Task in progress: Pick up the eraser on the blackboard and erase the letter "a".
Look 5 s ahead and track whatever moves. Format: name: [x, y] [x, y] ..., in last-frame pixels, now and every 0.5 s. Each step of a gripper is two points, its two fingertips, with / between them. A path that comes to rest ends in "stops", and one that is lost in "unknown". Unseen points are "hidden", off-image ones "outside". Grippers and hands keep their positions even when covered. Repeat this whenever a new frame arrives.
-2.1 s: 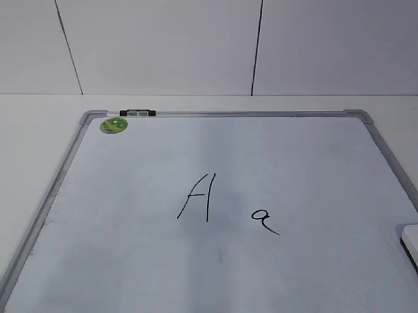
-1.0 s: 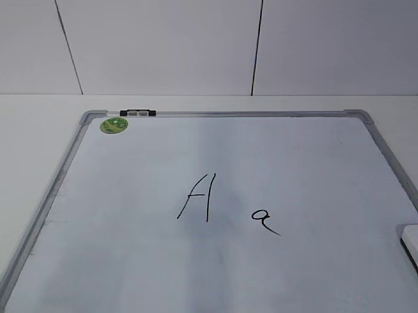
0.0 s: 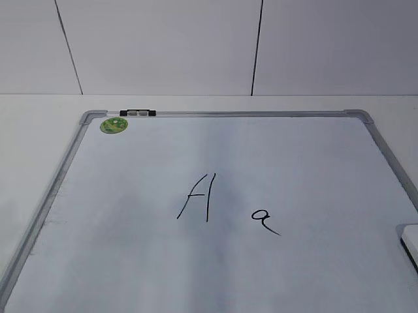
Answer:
robot's left gripper: outside outside outside outside [16, 174]/[51, 171] [31, 188]/[61, 187] [33, 196]/[63, 195] [34, 199]/[64, 198] [37, 199]/[61, 198] [42, 199]/[56, 198] [43, 198]/[56, 198]

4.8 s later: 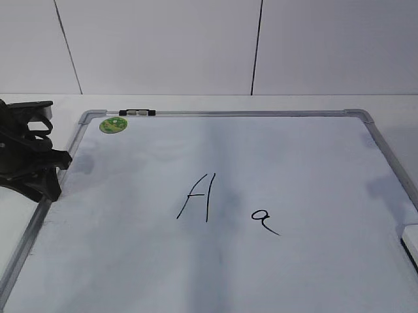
white eraser: [415, 251] [415, 251] [415, 251] [415, 251] [415, 251] [415, 240] [398, 230] [355, 224] [311, 217] [299, 218] [287, 220]
robot's right gripper: outside outside outside outside outside outside [413, 262]/outside [345, 227]/[380, 218] [289, 219]/[318, 203] [278, 229]/[306, 213] [272, 235]/[299, 215]

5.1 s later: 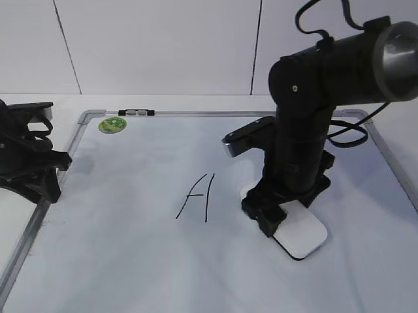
white eraser: [284, 220] [268, 228] [290, 219] [330, 183] [375, 174] [406, 192] [414, 199] [408, 199] [403, 192] [402, 195] [396, 196]
robot's right gripper: [267, 239]/[293, 218] [253, 249]/[278, 224] [278, 234]/[306, 216] [293, 184]/[326, 170] [354, 172]/[397, 163] [407, 207]/outside [403, 201]/outside [389, 204]/outside [385, 202]/outside [387, 203]/outside [384, 194]/outside

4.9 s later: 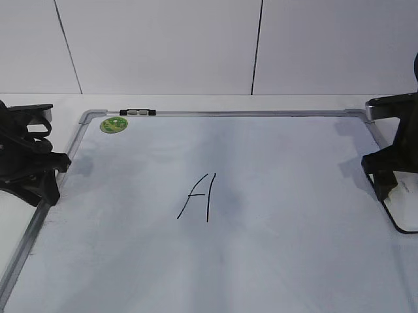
robot's left gripper: [41, 202]/[55, 202] [32, 204]/[59, 203] [28, 208]/[58, 207] [23, 161]/[53, 161] outside/[25, 115] outside outside outside stops
robot's right gripper: [384, 201]/outside [382, 160]/outside [379, 154]/outside [387, 130]/outside [401, 79]/outside outside outside outside stops

